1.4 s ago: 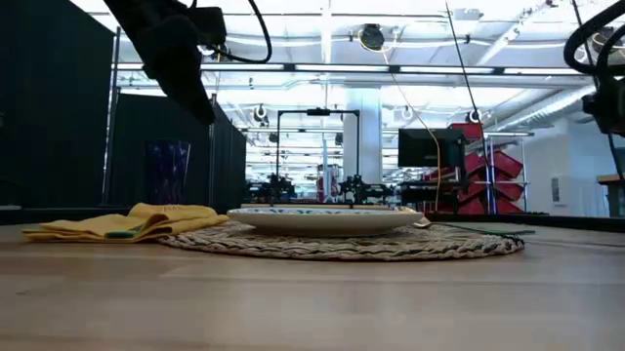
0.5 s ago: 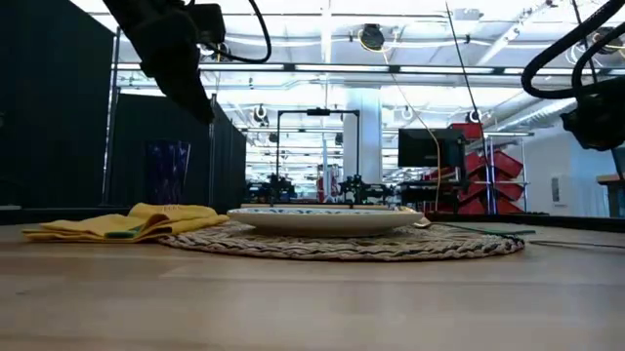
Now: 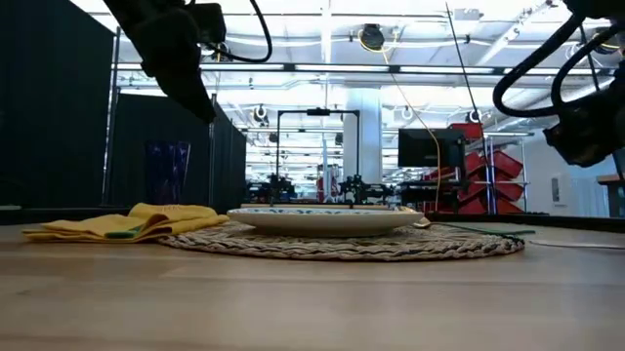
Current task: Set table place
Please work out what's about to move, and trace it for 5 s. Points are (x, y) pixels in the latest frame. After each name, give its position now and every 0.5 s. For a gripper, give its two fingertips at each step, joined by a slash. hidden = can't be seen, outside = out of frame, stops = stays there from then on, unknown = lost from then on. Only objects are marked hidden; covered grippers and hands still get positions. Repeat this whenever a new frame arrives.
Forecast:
copper-coloured table knife: (582, 245) (550, 227) (517, 209) (498, 210) (488, 222) (478, 226) stops
left gripper: (209, 123)/(215, 119) (210, 122)/(216, 118) (211, 121)/(216, 117) (209, 119)/(215, 115) (205, 116)/(211, 113) (199, 114)/(205, 111) (176, 104)/(184, 102) (153, 93)/(164, 92) (135, 86)/(148, 85) (151, 119)/(166, 120) (148, 144)/(168, 143)
right gripper: outside outside (493, 202)/(503, 202) (487, 211)/(497, 211) (475, 225)/(488, 223) (446, 215)/(469, 215) (384, 161)/(403, 166) (321, 106)/(337, 118) (279, 81)/(291, 94) (304, 121)/(314, 129) (321, 136)/(331, 142)

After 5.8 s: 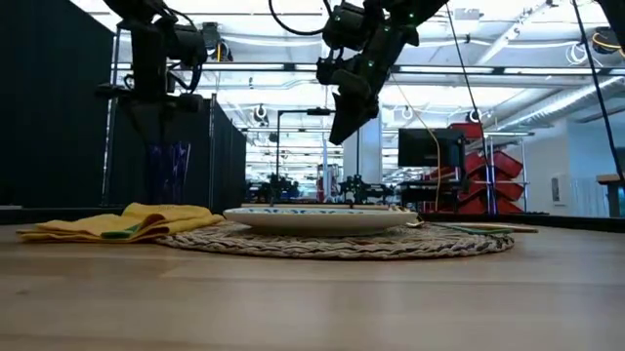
purple textured cup: (167, 177) (168, 177) (170, 177) (178, 175) (186, 172) (223, 150) (268, 130) (316, 143) (365, 156) (352, 159) (364, 152)
left gripper: (147, 151)/(164, 149) (143, 152)/(161, 151) (149, 158)/(159, 157) (157, 166)/(165, 165) (164, 175)/(172, 173) (201, 150)/(207, 147) (245, 125)/(251, 121) (296, 133)/(301, 129) (346, 142)/(352, 137) (334, 143)/(340, 139) (341, 143)/(348, 138)
right gripper: (329, 141)/(337, 145) (334, 143)/(341, 147) (330, 141)/(338, 145) (337, 144)/(345, 147) (344, 147)/(351, 150) (376, 132)/(382, 135) (420, 118)/(425, 120) (484, 125)/(489, 127) (549, 132)/(554, 134) (422, 115)/(427, 119) (391, 113)/(399, 119)

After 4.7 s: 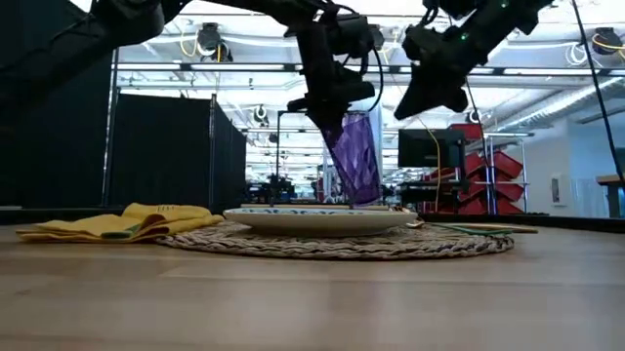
purple textured cup: (353, 159) (372, 147) (389, 147) (400, 158) (405, 161) (409, 163) (410, 158) (404, 154) (403, 159) (413, 177) (418, 179)
left gripper: (331, 147)/(338, 142) (348, 141)/(354, 136) (365, 142)/(370, 137) (376, 151)/(382, 147) (380, 153)/(386, 149) (381, 153)/(387, 149) (381, 147)/(388, 143) (378, 137)/(388, 131) (379, 136)/(389, 130) (380, 143)/(386, 140) (352, 134)/(358, 131)
right gripper: (394, 116)/(399, 120) (389, 111)/(399, 118) (392, 113)/(406, 120) (404, 122)/(418, 127) (410, 122)/(423, 126) (411, 119)/(421, 123) (416, 109)/(425, 114) (434, 100)/(442, 107) (430, 94)/(438, 101) (437, 73)/(443, 84) (449, 82)/(454, 90)

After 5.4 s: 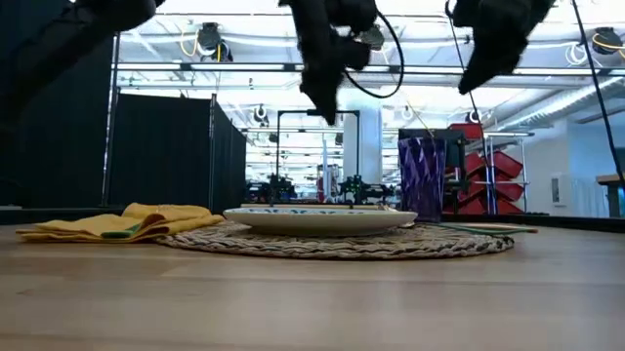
purple textured cup: (422, 180) (422, 180) (422, 179) (424, 171) (426, 163) (428, 158) (430, 165) (433, 171) (435, 176) stops
left gripper: (330, 126)/(335, 124) (252, 102)/(257, 101) (188, 85)/(193, 84) (174, 98)/(179, 97) (161, 111)/(166, 110) (152, 122)/(157, 121) (159, 123)/(164, 122) (165, 123)/(171, 122) (177, 123)/(184, 122) (177, 132)/(184, 131) (159, 150)/(164, 149)
right gripper: (459, 90)/(463, 95) (439, 113)/(444, 119) (423, 131)/(430, 137) (424, 129)/(431, 133) (426, 126)/(432, 128) (429, 122)/(434, 122) (438, 114)/(444, 115) (447, 106)/(453, 107) (451, 120)/(459, 122) (439, 196)/(454, 198) (433, 224)/(448, 224)

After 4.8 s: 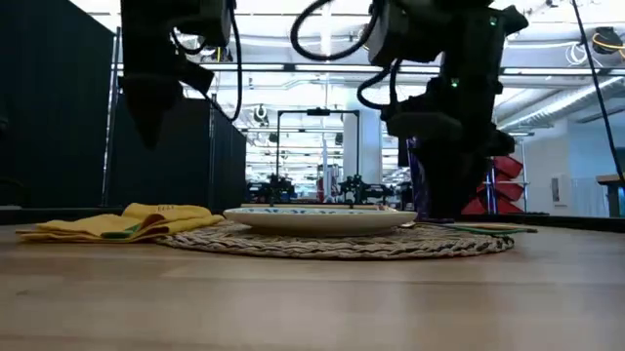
copper-coloured table knife: (478, 226) (478, 226) (483, 227) (487, 227) (490, 227) (490, 227) (490, 227) (490, 227) (470, 227) (454, 226) (452, 226)
green-handled spoon: (456, 227) (454, 227) (443, 226) (432, 226) (423, 225) (423, 225) (423, 225) (423, 225) (416, 225) stops
round woven placemat: (334, 239) (333, 239) (331, 239) (330, 239) (328, 239) (328, 239) (328, 239) (328, 239) (320, 239) stops
white plate with blue pattern: (320, 221) (319, 221) (318, 221) (316, 221) (314, 221) (314, 221) (314, 221) (314, 221) (307, 221) stops
yellow cloth napkin: (121, 224) (120, 224) (118, 224) (117, 224) (115, 224) (115, 224) (115, 224) (115, 224) (110, 224) stops
left gripper: (148, 149)/(153, 148) (174, 152)/(180, 151) (173, 152)/(179, 151) stops
right gripper: (433, 218)/(449, 218) (435, 232)/(446, 232) (428, 229)/(442, 229) (421, 225)/(438, 225) (426, 222)/(445, 222) (483, 221)/(498, 221) (518, 220)/(530, 220) (518, 219)/(530, 219) (503, 229)/(513, 229) (508, 225)/(517, 224) (479, 225)/(488, 224)

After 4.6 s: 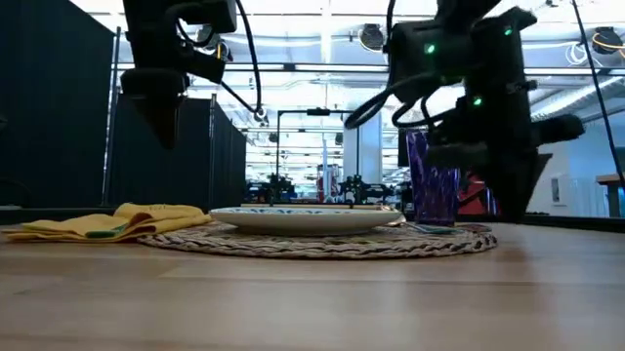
purple textured cup: (434, 176) (433, 176) (433, 176) (433, 176) (432, 176) (429, 176) (423, 176) (421, 176) (419, 177) (412, 177) (412, 177)
copper-coloured table knife: (451, 226) (452, 226) (446, 226) stops
left gripper: (168, 150)/(173, 149) (170, 150)/(175, 149) (171, 150)/(176, 149) (171, 150)/(176, 149) (171, 150)/(176, 149) (173, 150)/(178, 149) (172, 150)/(177, 149) (171, 150)/(176, 149) (168, 132)/(173, 130) (180, 39)/(186, 35) outside
right gripper: (511, 223)/(520, 222) (471, 226)/(480, 225) (461, 226)/(469, 225) (453, 225)/(461, 224) (444, 224)/(453, 223) (438, 224)/(448, 224) (433, 224)/(441, 223) (428, 223)/(436, 222) (420, 216)/(427, 214) outside outside

